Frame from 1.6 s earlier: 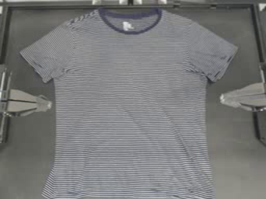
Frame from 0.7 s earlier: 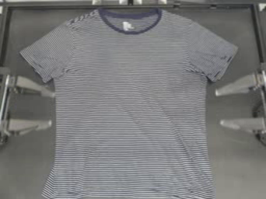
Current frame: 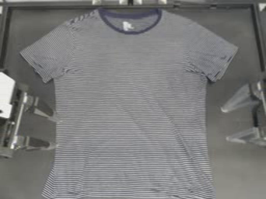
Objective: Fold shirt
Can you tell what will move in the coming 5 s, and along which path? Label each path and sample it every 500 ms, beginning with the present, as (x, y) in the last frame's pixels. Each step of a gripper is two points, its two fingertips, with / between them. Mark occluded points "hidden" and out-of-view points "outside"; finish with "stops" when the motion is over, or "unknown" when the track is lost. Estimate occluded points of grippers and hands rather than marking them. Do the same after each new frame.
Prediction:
navy and white striped T-shirt: (130, 103) (130, 103) (130, 103) (130, 103) (130, 103) (130, 103) (130, 103) (130, 103) (130, 103) (130, 105) (130, 110)
robot's left gripper: (60, 114)/(52, 148) (54, 138)/(52, 170) (53, 161)/(53, 195) (54, 171)/outside (59, 174)/outside (62, 174)/outside (61, 175)/outside (58, 193)/(58, 194) (56, 189)/(56, 191) (57, 191)/(57, 193) outside
robot's right gripper: (224, 139)/(218, 106) (216, 164)/(217, 129) (211, 197)/(213, 162) outside/(204, 174) outside/(199, 172) outside/(199, 170) outside/(199, 170) (197, 192)/(197, 187) (198, 187)/(199, 185) (202, 188)/(203, 186) outside

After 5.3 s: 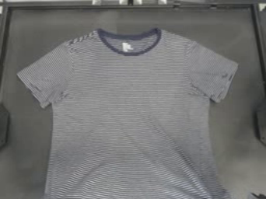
navy and white striped T-shirt: (130, 115) (130, 120) (130, 106) (129, 95) (129, 91) (129, 87) (130, 82) stops
robot's left gripper: outside outside (41, 161)/(42, 163) (26, 106)/(27, 108) (37, 70)/(38, 72) (47, 48)/(48, 50) (56, 36)/(57, 37) (61, 39)/(61, 41) (63, 36)/(70, 51) (67, 24)/(79, 44) (61, 38)/(76, 57)
robot's right gripper: outside outside (222, 164)/(223, 162) (219, 114)/(220, 112) (217, 73)/(218, 71) (213, 47)/(214, 45) (208, 33)/(209, 31) (202, 31)/(203, 29) (193, 41)/(199, 32) (188, 42)/(203, 23) (192, 54)/(209, 39)

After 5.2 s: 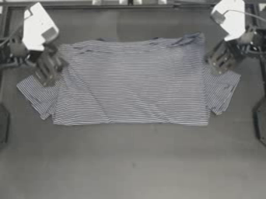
robot's left gripper: (60, 48)/(75, 68) (48, 61)/(66, 79) (40, 67)/(60, 83) (38, 71)/(61, 85) (34, 79)/(57, 91) (30, 85)/(53, 97) (32, 88)/(54, 100) (33, 90)/(54, 101) (34, 90)/(54, 102) (38, 94)/(48, 100) (46, 99)/(47, 99)
robot's right gripper: (195, 63)/(212, 49) (212, 74)/(234, 63) (221, 80)/(245, 72) (218, 84)/(243, 78) (219, 85)/(244, 82) (214, 87)/(239, 83) (212, 88)/(236, 84) (211, 89)/(235, 84) (213, 91)/(237, 86) (212, 93)/(230, 89) (219, 93)/(220, 92)

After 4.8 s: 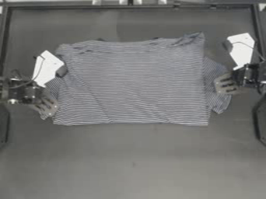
navy and white striped T-shirt: (130, 83) (131, 83) (132, 82) (136, 80) stops
robot's left gripper: (44, 99)/(44, 99) (48, 97)/(50, 97) (57, 88)/(58, 89) (77, 79)/(78, 80) (102, 77)/(103, 78) (120, 81)/(120, 82) (125, 83)/(126, 84) (128, 78)/(135, 87) (122, 69)/(137, 89) (115, 54)/(131, 77) (109, 69)/(116, 97)
robot's right gripper: (219, 93)/(221, 92) (217, 89)/(218, 89) (216, 80)/(218, 80) (203, 73)/(205, 72) (181, 69)/(182, 69) (161, 69)/(162, 68) (148, 74)/(150, 74) (150, 76)/(153, 75) (140, 81)/(157, 67) (141, 70)/(158, 55) (146, 83)/(158, 58)

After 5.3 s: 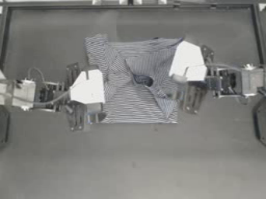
navy and white striped T-shirt: (136, 79) (136, 79) (136, 79) (136, 79) (136, 79) (136, 79) (138, 83) (138, 98) (137, 115) (137, 119) (137, 114)
robot's left gripper: (106, 82)/(109, 112) (102, 90)/(105, 119) (104, 101)/(105, 129) (106, 103)/(106, 130) (104, 100)/(106, 126) (104, 102)/(105, 116) (105, 113)/(105, 114) (106, 131)/(106, 132) (101, 151)/(101, 152) (100, 138)/(100, 139) (99, 109)/(99, 109)
robot's right gripper: (160, 94)/(169, 66) (166, 117)/(168, 89) (165, 123)/(168, 97) (163, 126)/(165, 101) (162, 129)/(165, 104) (165, 122)/(166, 110) (167, 118)/(167, 116) (173, 130)/(173, 128) (179, 146)/(180, 144) (176, 132)/(177, 131) (175, 105)/(176, 104)

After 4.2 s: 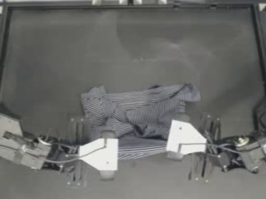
navy and white striped T-shirt: (137, 121) (137, 116) (137, 112) (136, 108) (136, 107) stops
robot's left gripper: (101, 151)/(100, 152) (99, 121)/(99, 122) (100, 101)/(100, 102) (100, 93)/(101, 94) (100, 93)/(101, 97) (100, 83)/(104, 102) (102, 75)/(109, 100) (108, 71)/(116, 96) (114, 83)/(118, 111) (121, 79)/(124, 108) (124, 82)/(126, 110)
robot's right gripper: (178, 145)/(178, 143) (176, 117)/(177, 115) (176, 96)/(176, 94) (175, 86)/(176, 85) (175, 87)/(175, 86) (170, 96)/(178, 78) (164, 92)/(175, 73) (161, 87)/(177, 68) (170, 104)/(189, 93) (174, 105)/(197, 99) (173, 108)/(195, 106)

